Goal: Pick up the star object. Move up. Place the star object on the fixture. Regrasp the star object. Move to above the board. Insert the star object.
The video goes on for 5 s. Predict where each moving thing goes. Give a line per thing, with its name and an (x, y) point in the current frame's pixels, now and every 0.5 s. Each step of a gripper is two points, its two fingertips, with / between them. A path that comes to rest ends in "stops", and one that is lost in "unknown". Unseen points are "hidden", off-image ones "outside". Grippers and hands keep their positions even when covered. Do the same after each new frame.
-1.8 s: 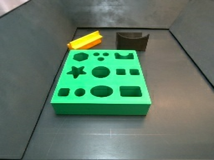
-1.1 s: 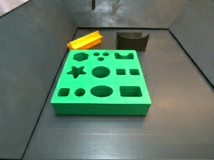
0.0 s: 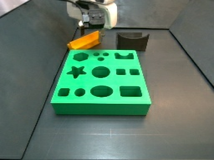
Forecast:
orange star-shaped peg: (85, 41) (85, 41) (85, 41) (85, 42) (85, 40) (85, 37) (84, 33) (84, 23) (84, 14) (86, 4) (95, 2)
gripper: (100, 41)/(84, 36) (95, 45)/(80, 39) (94, 46)/(80, 40) (90, 45)/(83, 42) (90, 44)/(83, 41) (90, 42)/(83, 40) (90, 34)/(83, 32) (89, 26)/(82, 23) (88, 11)/(80, 9) (91, 3)/(82, 2) (103, 2)/(92, 2)

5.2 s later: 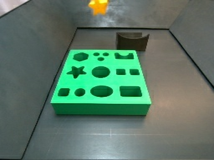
orange star-shaped peg: (99, 2) (111, 4) (121, 4) (128, 2) (135, 2) (134, 16) (134, 28) (134, 31) stops
gripper: (108, 2)/(97, 2) (118, 2)/(107, 3) (126, 4)/(116, 5) (134, 4)/(123, 5) (141, 4)/(130, 5) (139, 19)/(129, 19) (138, 33)/(129, 33) (139, 33)/(130, 33) (146, 28)/(125, 27) (150, 10)/(128, 9) outside

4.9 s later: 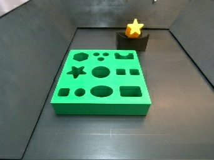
orange star-shaped peg: (134, 31) (134, 31) (134, 31) (134, 31) (134, 31) (134, 31) (134, 31) (134, 31) (134, 31) (133, 30) (137, 16)
gripper: (154, 3)/(130, 1) outside outside outside outside outside outside (150, 8)/(126, 7) (147, 25)/(125, 25) (140, 33)/(131, 34) (145, 17)/(135, 17)

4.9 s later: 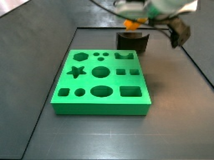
orange star-shaped peg: (136, 19) (138, 3) hidden (126, 0) (114, 0) (108, 0) (108, 0) (109, 6) (97, 16) (79, 29) (78, 35)
gripper: (143, 21)/(134, 22) (148, 1)/(138, 1) outside outside outside outside outside outside outside (84, 21)/(70, 15) (82, 27)/(69, 21)

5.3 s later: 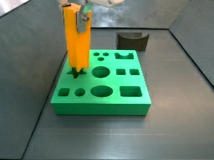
orange star-shaped peg: (78, 38) (78, 43) (76, 44) (75, 45) (74, 46) (73, 46) (73, 46) (75, 48) (77, 51) (78, 54) (79, 54)
gripper: (82, 31)/(70, 25) (82, 37)/(70, 31) (81, 38)/(69, 32) (80, 39)/(68, 32) (78, 40)/(66, 34) (78, 41)/(66, 34) (77, 41)/(66, 34) (77, 41)/(66, 34) (81, 45)/(69, 38) (83, 49)/(72, 43) (83, 49)/(72, 43)

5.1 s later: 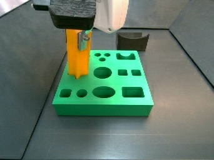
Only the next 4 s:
orange star-shaped peg: (79, 54) (78, 55) (80, 54) (81, 54) (81, 55) (81, 56) (81, 57) (82, 58) (84, 58)
green board with shaped holes: (103, 81) (103, 81) (104, 81) (105, 80) (105, 80) (106, 80) (106, 81) (107, 81) (109, 81)
gripper: (83, 49)/(72, 43) (82, 50)/(70, 44) (85, 49)/(72, 43) (85, 49)/(73, 44) (85, 50)/(73, 44) (85, 50)/(73, 44) (85, 52)/(73, 47) (85, 54)/(73, 49) (88, 53)/(75, 48)

